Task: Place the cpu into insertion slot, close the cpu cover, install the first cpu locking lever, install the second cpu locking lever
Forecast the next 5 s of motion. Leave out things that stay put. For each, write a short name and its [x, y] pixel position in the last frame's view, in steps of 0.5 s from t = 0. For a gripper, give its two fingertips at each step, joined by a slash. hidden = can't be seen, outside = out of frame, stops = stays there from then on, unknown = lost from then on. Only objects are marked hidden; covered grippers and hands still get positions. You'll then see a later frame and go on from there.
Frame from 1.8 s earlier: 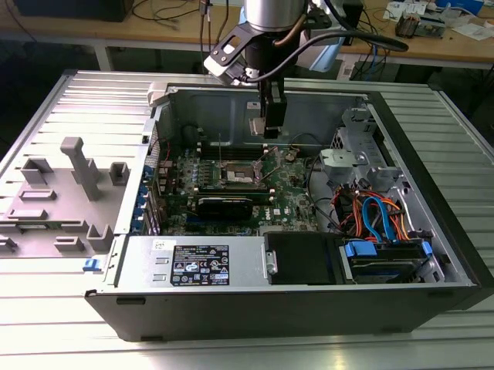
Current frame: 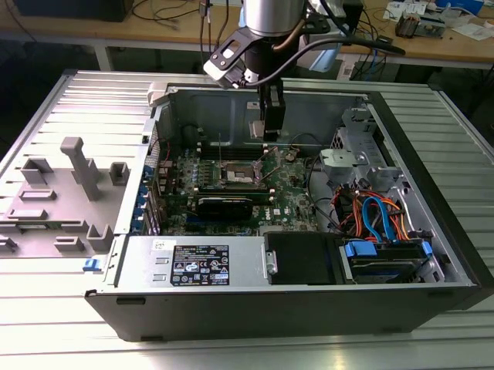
square silver CPU chip: [259, 129] [259, 130] [259, 132] [259, 133] [258, 135] [255, 136] [252, 138] [250, 140] [247, 142] [245, 145] [243, 147]
gripper: [269, 139]/[266, 123] [269, 141]/[266, 124] [269, 141]/[266, 124] [269, 142]/[266, 126] [266, 145]/[263, 129] [255, 149]/[253, 132] [254, 150]/[252, 133] [254, 150]/[252, 133] [254, 151]/[252, 135] [253, 155]/[251, 139] [248, 157]/[246, 141]

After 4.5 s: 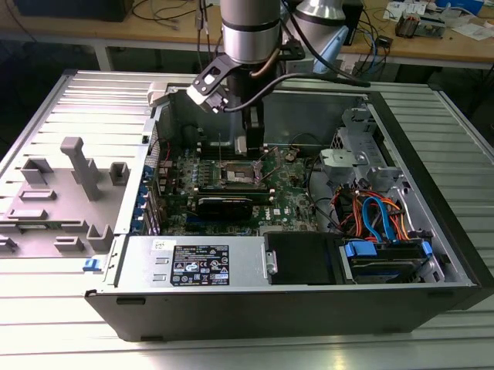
square silver CPU chip: [245, 145] [243, 147] [242, 150] [242, 154] [240, 159] [239, 164] [238, 169] stops
gripper: [253, 155]/[251, 139] [248, 157]/[246, 141] [247, 161]/[246, 145] [247, 165]/[245, 149] [246, 169]/[245, 152] [243, 179]/[242, 163] [242, 180]/[241, 164] stops

